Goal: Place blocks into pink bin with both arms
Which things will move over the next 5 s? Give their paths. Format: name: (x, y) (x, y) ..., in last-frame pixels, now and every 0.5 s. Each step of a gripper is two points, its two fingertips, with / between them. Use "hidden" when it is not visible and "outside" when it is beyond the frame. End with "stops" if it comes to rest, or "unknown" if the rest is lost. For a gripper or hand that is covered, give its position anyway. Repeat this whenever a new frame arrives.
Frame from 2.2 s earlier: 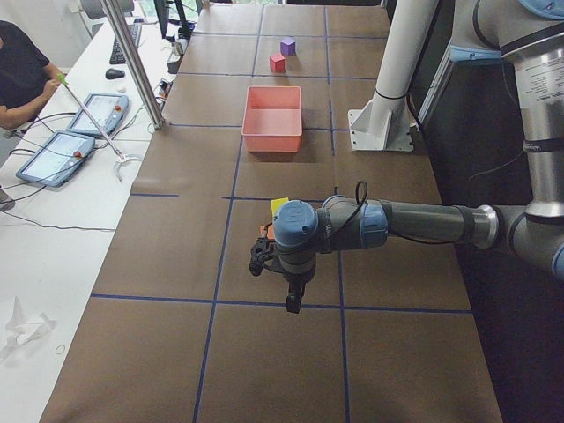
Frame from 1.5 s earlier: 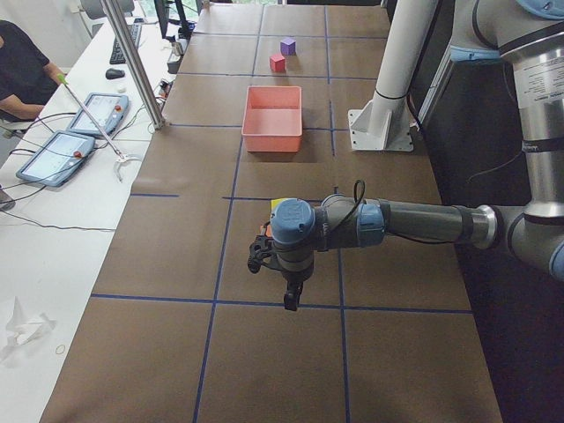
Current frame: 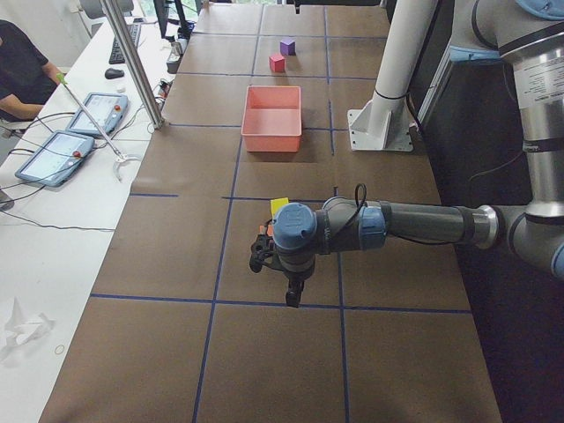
purple block: (288, 47) (288, 47) (288, 47) (286, 45) (284, 42) (282, 40) (282, 56) (282, 74) (282, 92) (276, 104) (267, 114)
robot's left gripper: (297, 298)/(304, 266) (297, 297)/(304, 265) (297, 297)/(304, 265) (297, 296)/(304, 264) (296, 295)/(304, 263) (289, 284)/(295, 252) (283, 252)/(288, 224) (281, 220)/(281, 194) (285, 212)/(284, 189) (286, 215)/(285, 195) (283, 221)/(282, 204)
robot's right gripper: (296, 15)/(295, 9) (286, 33)/(290, 25) (284, 43)/(290, 36) (284, 47)/(291, 40) (283, 50)/(289, 44) (279, 44)/(283, 40) (278, 45)/(283, 43) (275, 76)/(282, 72) (277, 97)/(284, 92) (279, 93)/(289, 87) (280, 83)/(289, 77)

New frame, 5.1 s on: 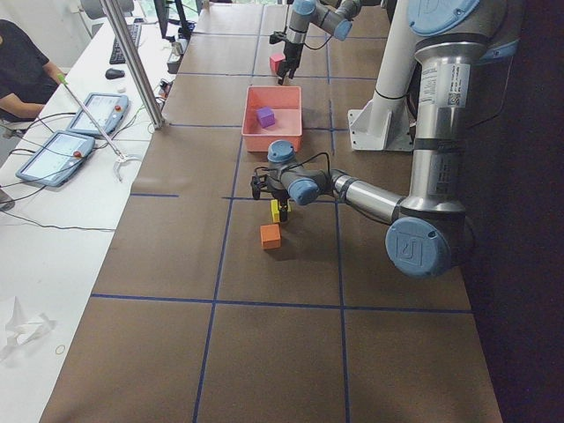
yellow block: (280, 210) (276, 183) (275, 164) (276, 148) (277, 133) (274, 131) (272, 131) (271, 131) (271, 131) hidden hidden
robot's left gripper: (282, 221)/(281, 205) (277, 190)/(277, 178) (274, 127)/(272, 116) (277, 124)/(275, 113) (278, 129)/(276, 119) (279, 129)/(276, 113) (279, 128)/(275, 111) (279, 126)/(276, 109) (276, 124)/(274, 105) (275, 162)/(278, 143) (270, 206)/(277, 186)
robot's right gripper: (279, 79)/(289, 73) (280, 62)/(289, 56) (284, 51)/(291, 43) (286, 49)/(291, 38) (284, 57)/(286, 47) (282, 61)/(278, 50) (279, 62)/(271, 53) (281, 64)/(272, 56) (282, 65)/(273, 57) stops

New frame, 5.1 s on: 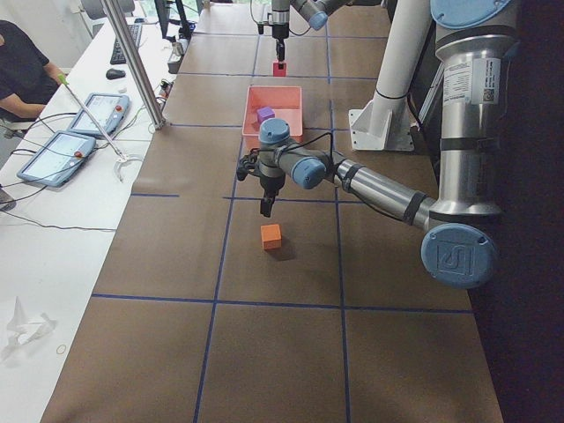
red block: (279, 69) (279, 89) (279, 109) (279, 110) (279, 110) hidden hidden hidden hidden (279, 110) hidden
orange block: (271, 236) (271, 236) (271, 236) (271, 236) (270, 226) (267, 186) (263, 146) (268, 124) (279, 120) (285, 118) (285, 120)
robot's left gripper: (267, 215)/(275, 195) (261, 235)/(269, 214) (264, 240)/(265, 218) (271, 242)/(268, 220) (279, 244)/(276, 224) (271, 229)/(269, 216) (260, 168)/(260, 156) (279, 115)/(279, 104) (290, 114)/(290, 102) (286, 121)/(285, 102) (272, 150)/(275, 130)
robot's right gripper: (280, 69)/(278, 65) (285, 88)/(285, 83) (282, 94)/(284, 86) (283, 68)/(286, 60) (284, 48)/(286, 40) (284, 38)/(285, 30) (284, 21)/(285, 13) (287, 9)/(287, 1) (287, 7)/outside stops

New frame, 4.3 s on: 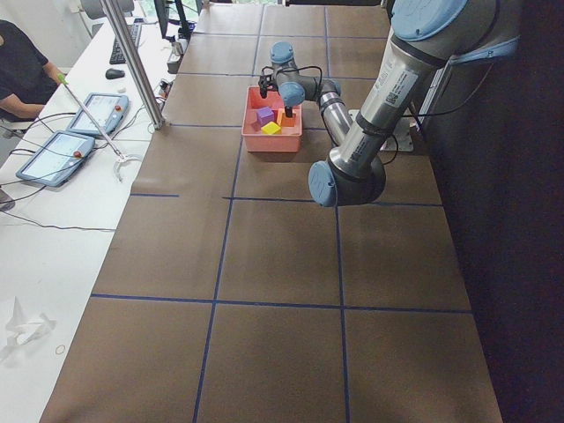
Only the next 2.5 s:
robot's left gripper: (289, 120)/(289, 102) (279, 129)/(279, 109) (264, 179)/(271, 159) (244, 234)/(260, 213) (260, 289)/(274, 261) (274, 299)/(282, 267)

